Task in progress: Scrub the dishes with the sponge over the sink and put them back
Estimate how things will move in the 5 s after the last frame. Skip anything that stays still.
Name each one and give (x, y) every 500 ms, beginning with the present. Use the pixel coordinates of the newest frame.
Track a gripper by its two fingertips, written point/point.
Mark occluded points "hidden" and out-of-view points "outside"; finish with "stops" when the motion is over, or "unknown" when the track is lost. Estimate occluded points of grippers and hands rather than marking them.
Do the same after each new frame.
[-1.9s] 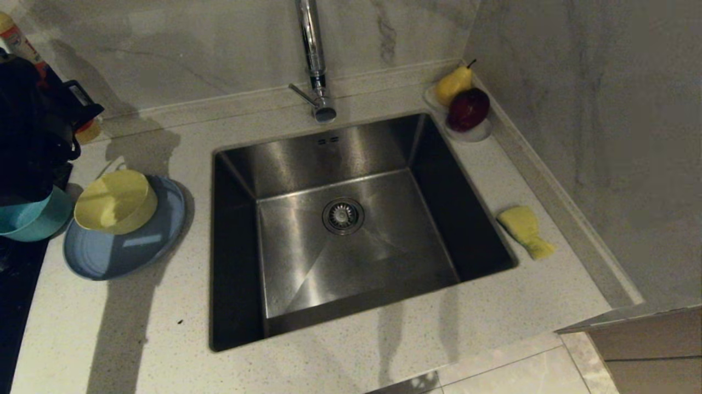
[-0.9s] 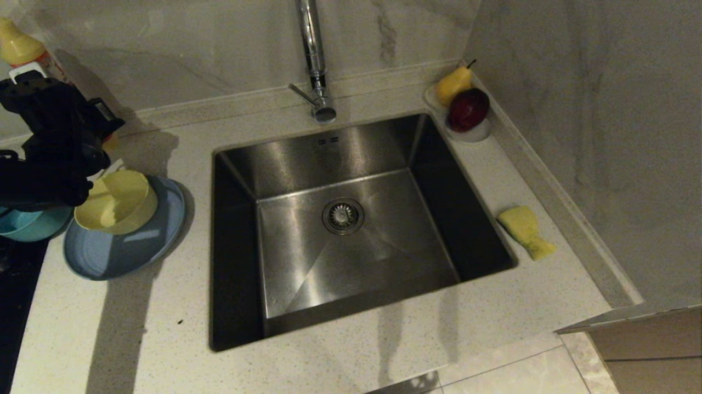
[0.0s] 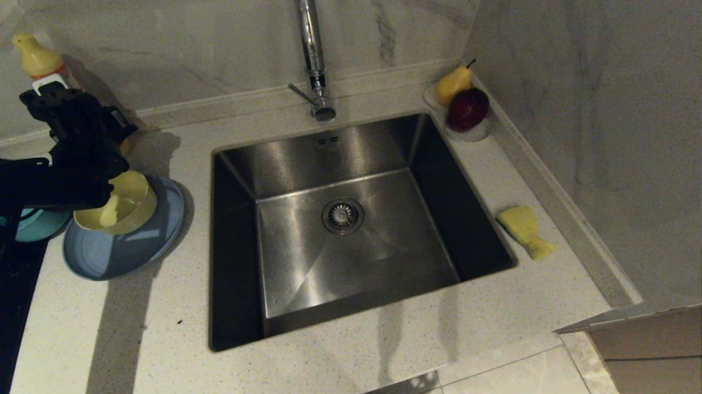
robot's left gripper: (74, 119)/(100, 110) (74, 123)/(100, 113) (70, 127)/(104, 114) (42, 106)/(92, 86) outside/(41, 18) outside outside (41, 71)/(42, 71) (167, 103)/(167, 102) (221, 55)/(222, 55) (262, 67)/(262, 67)

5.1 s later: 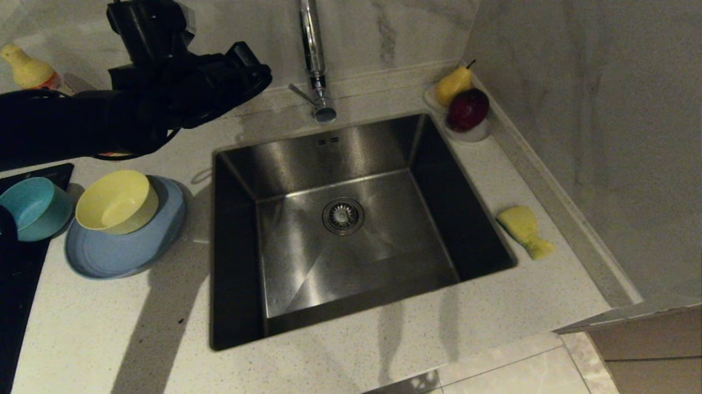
chrome faucet lever: (303, 94) (303, 94) (303, 94) (304, 99) (306, 104) stops
robot's left gripper: (264, 69)/(264, 69) (272, 65)/(272, 65) (285, 73)/(285, 72) (287, 82)/(288, 81) (289, 84)/(289, 83) (301, 100)/(301, 100) (289, 87)/(289, 87) (240, 24)/(241, 24) outside outside outside

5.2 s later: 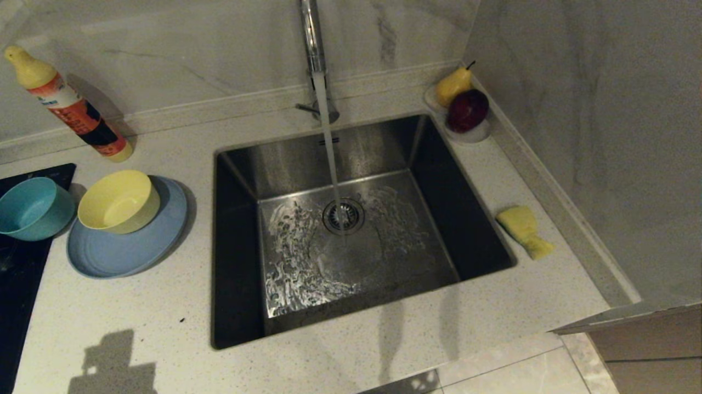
robot's right gripper: outside outside outside outside outside outside outside (640, 262)/(641, 262) (569, 281)/(598, 267) (532, 276)/(570, 258) (517, 273)/(556, 254)

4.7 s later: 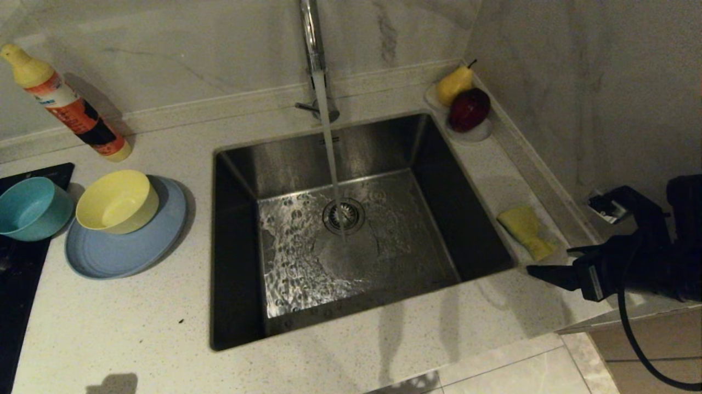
yellow and green sponge: (524, 231) (524, 231) (524, 231) (524, 231) (524, 231) (524, 231) (525, 232) (530, 224) (529, 220) (506, 246) (471, 290)
robot's right gripper: (525, 274)/(563, 256) (512, 269)/(551, 249) (504, 260)/(543, 238) (506, 257)/(546, 235) (513, 260)/(553, 237) (515, 261)/(551, 240) (529, 253)/(534, 250) (535, 247)/(535, 246) (541, 242)/(542, 241) (519, 273)/(520, 272) (485, 325)/(486, 323)

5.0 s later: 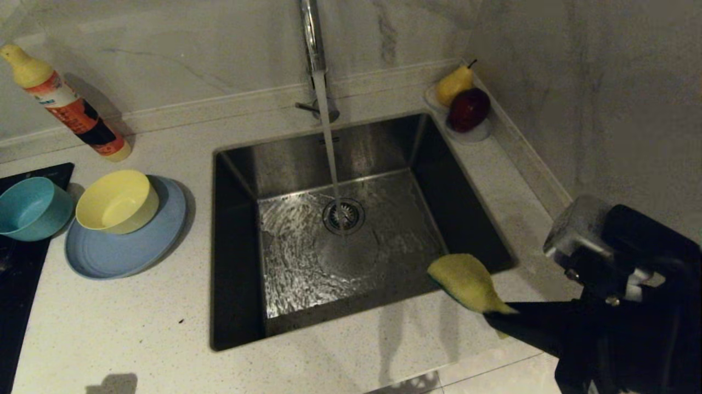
yellow and green sponge: (471, 290) (440, 310) (409, 329) (386, 342) (396, 330) (406, 319) (408, 310) (408, 303) (409, 299) (410, 296) (411, 293)
robot's right gripper: (485, 325)/(486, 323) (459, 356)/(460, 354) outside/(412, 392) (394, 382)/(395, 379) (403, 371)/(405, 369) (417, 357)/(419, 355) (417, 347)/(419, 345) (414, 339)/(415, 337) (410, 339)/(412, 337) (412, 330)/(414, 329) (417, 325)/(418, 324)

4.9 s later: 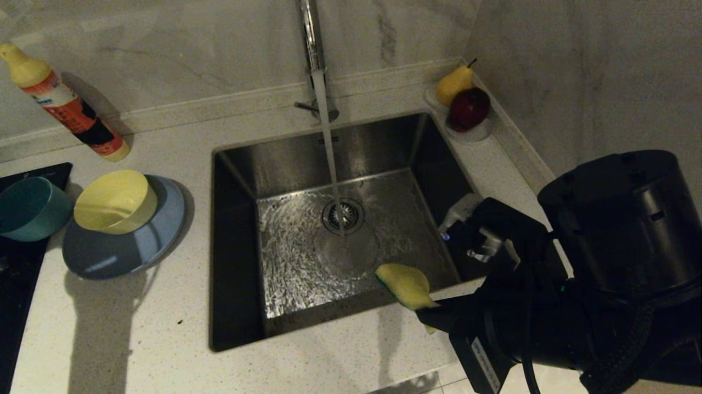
yellow and green sponge: (410, 293) (413, 293) (414, 293) (414, 293) (414, 293) (414, 293) (414, 291) (419, 284) (427, 279) (434, 278) (436, 276)
teal bowl: (34, 210) (34, 210) (31, 214) (27, 220) (23, 227) (4, 142) (30, 76) (132, 104) (243, 152) (300, 169) (312, 176)
robot's left gripper: outside outside/(3, 222) outside/(18, 236) outside/(10, 246) outside outside outside (126, 130)/(128, 129) (229, 161)/(232, 160) (276, 173)/(278, 173) (287, 180)/(289, 180)
robot's right gripper: (416, 325)/(417, 324) (420, 327)/(421, 326) (423, 325)/(424, 323) (422, 325)/(423, 324) (422, 325)/(423, 323) (421, 325)/(422, 324) (421, 324)/(422, 323) (426, 316)/(427, 314) (434, 314)/(436, 313) (442, 311)/(443, 309) (443, 311)/(444, 309)

